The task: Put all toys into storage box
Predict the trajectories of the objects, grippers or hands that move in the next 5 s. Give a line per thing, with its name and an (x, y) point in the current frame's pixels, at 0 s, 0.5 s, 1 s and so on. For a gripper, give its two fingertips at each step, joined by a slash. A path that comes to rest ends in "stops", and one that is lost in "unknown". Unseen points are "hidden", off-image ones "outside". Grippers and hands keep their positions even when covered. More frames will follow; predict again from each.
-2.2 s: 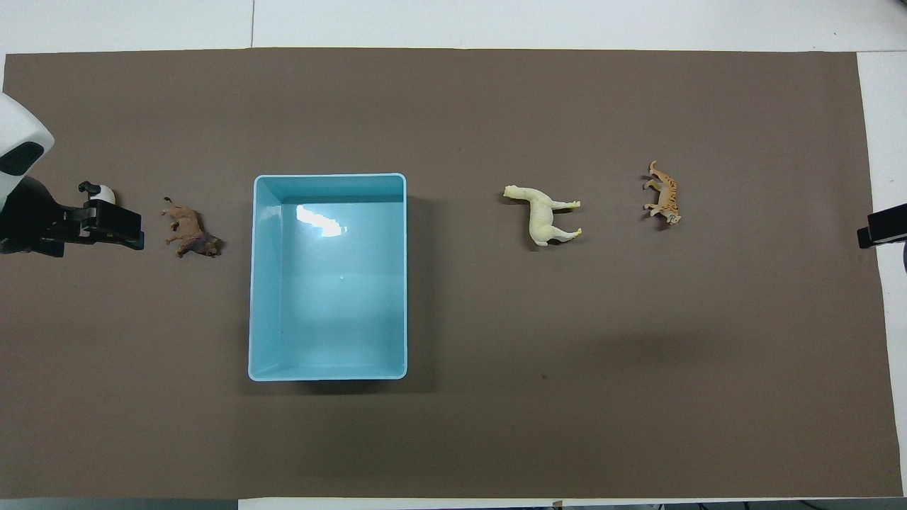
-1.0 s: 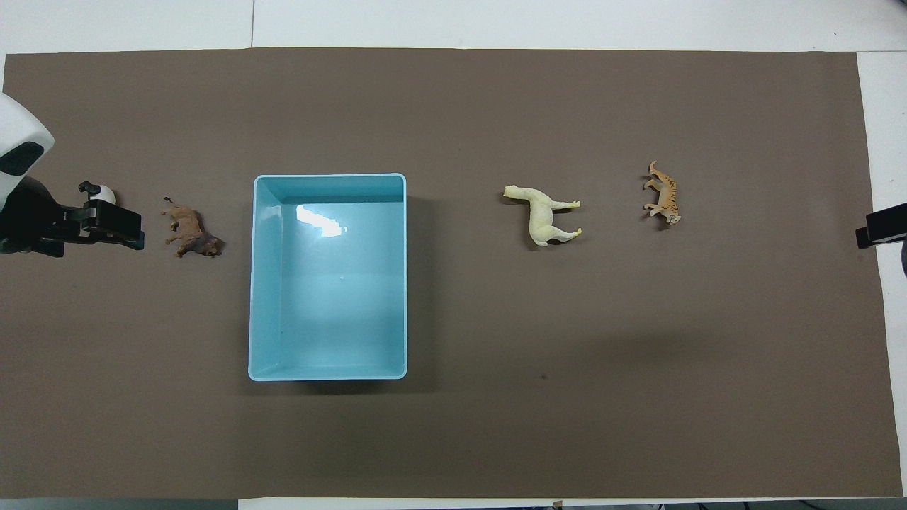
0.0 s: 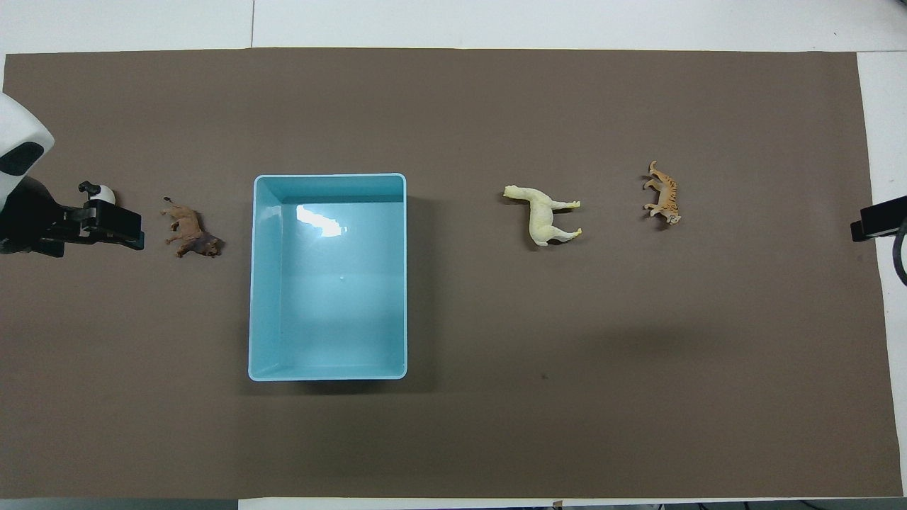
brown toy lion: (191, 231) (191, 231) (191, 231) (191, 231) (191, 231) (191, 231) (191, 231) (190, 232) (178, 222) (257, 253) (339, 291)
robot's left gripper: (130, 239)/(52, 246) (130, 239)/(52, 246) (112, 233)/(34, 243) (112, 194)/(41, 209) (148, 183)/(91, 199) (179, 206)/(129, 224) (202, 221)/(154, 236) (201, 230)/(167, 241) (186, 213)/(166, 220) (256, 210)/(232, 220) (314, 242)/(263, 263)
robot's right gripper: outside/(840, 224) (815, 192)/(748, 193) (783, 183)/(722, 183) (736, 178)/(679, 179) (694, 180)/(642, 183) (686, 196)/(637, 198) (692, 195)/(643, 197) (690, 197)/(641, 199) (683, 199)/(645, 200) (674, 197)/(657, 197) (678, 190)/(661, 190)

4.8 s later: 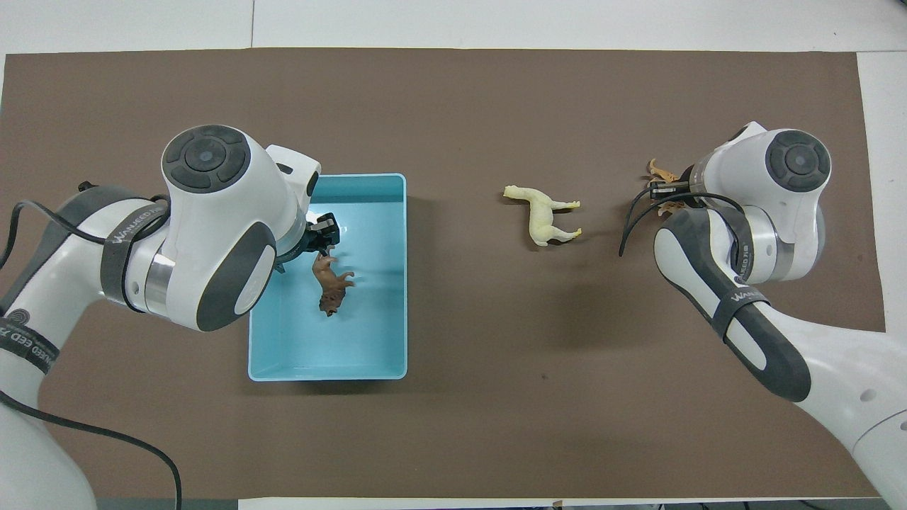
brown toy lion: (332, 285) (354, 305) (354, 305) (354, 305) (354, 305) hidden (354, 305) stops
orange striped toy tiger: (667, 191) (667, 165) (501, 155) (379, 198) (337, 228) (347, 248) (347, 248) (347, 248) (343, 238) stops
black and white toy panda: (99, 210) hidden (99, 210) (99, 210) (100, 210) (103, 209) (103, 203) (228, 213) (300, 266) (311, 284) (310, 285)
robot's left gripper: (316, 248)/(278, 263) (233, 212)/(174, 231) (95, 186)/(33, 189) (100, 189)/(44, 189) (114, 199)/(60, 199) (113, 204)/(83, 204) (135, 174)/(111, 177) (254, 204)/(228, 214) (311, 224)/(256, 247) (194, 220)/(122, 237) (164, 256)/(85, 268)
robot's right gripper: (676, 195)/(659, 195) (688, 171)/(669, 172) (527, 166)/(505, 164) (373, 224)/(351, 222) (359, 248)/(333, 246) (413, 205)/(357, 183) (537, 162)/(483, 148) (569, 203)/(519, 192) (575, 213)/(525, 204) (565, 216)/(517, 208) (558, 217)/(522, 212)

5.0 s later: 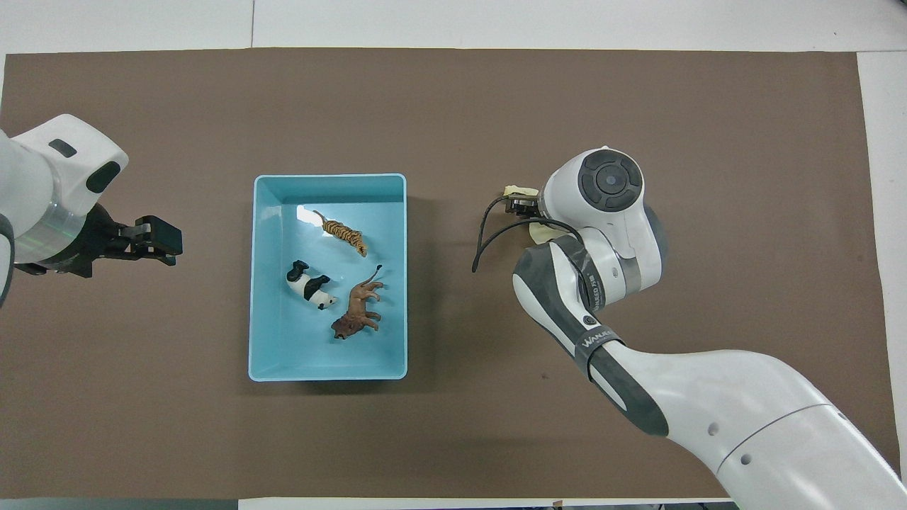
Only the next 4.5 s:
orange striped toy tiger: (342, 235) (342, 235) (342, 235) hidden hidden (353, 221) stops
cream toy llama: (543, 215) (542, 211) (514, 190) (335, 234) hidden (347, 258) stops
robot's left gripper: (165, 253)/(87, 266) (166, 239)/(93, 249) (167, 242)/(94, 250) (145, 230)/(71, 231) stops
robot's right gripper: (557, 217)/(524, 212) (549, 214)/(527, 211) (466, 189)/(440, 184) (350, 248)/(323, 245) (364, 250)/(306, 234) (527, 146)/(468, 127) (706, 105)/(647, 101) (823, 154)/(755, 145) (858, 225)/(787, 222) outside/(831, 224)

